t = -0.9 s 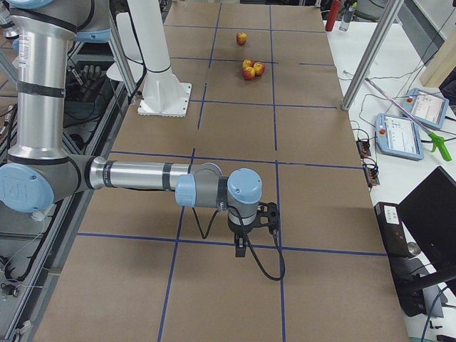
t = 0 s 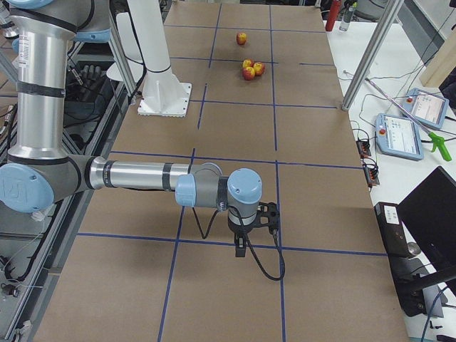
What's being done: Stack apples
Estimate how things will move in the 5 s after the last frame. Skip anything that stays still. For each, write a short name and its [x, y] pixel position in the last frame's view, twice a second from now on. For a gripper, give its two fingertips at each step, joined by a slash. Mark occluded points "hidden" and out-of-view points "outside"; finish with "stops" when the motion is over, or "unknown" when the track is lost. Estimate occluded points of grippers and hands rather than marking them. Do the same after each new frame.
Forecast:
red-yellow apple: [242, 38] [242, 38] [242, 38] [242, 38] [242, 38] [246, 38] [250, 38] [251, 49] [251, 58] stops
robot's left gripper: outside [259, 12]/[257, 17] [246, 28]/[245, 34] [242, 33]/[241, 39] [241, 37]/[240, 44] [241, 41]/[239, 46] [246, 40]/[245, 44] [251, 53]/[251, 58] [249, 62]/[249, 67] stops

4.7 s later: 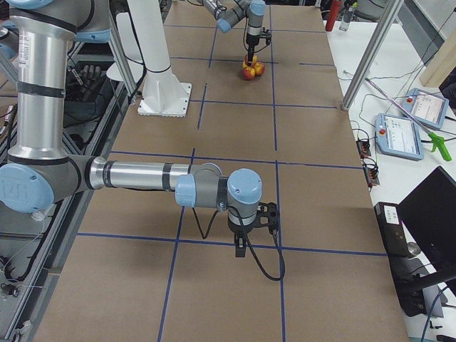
robot's left gripper: [249, 63]/[249, 68] [249, 63]/[249, 68] [250, 60]/[249, 68] [256, 47]/[256, 54] [264, 10]/[262, 17] outside outside outside outside outside outside

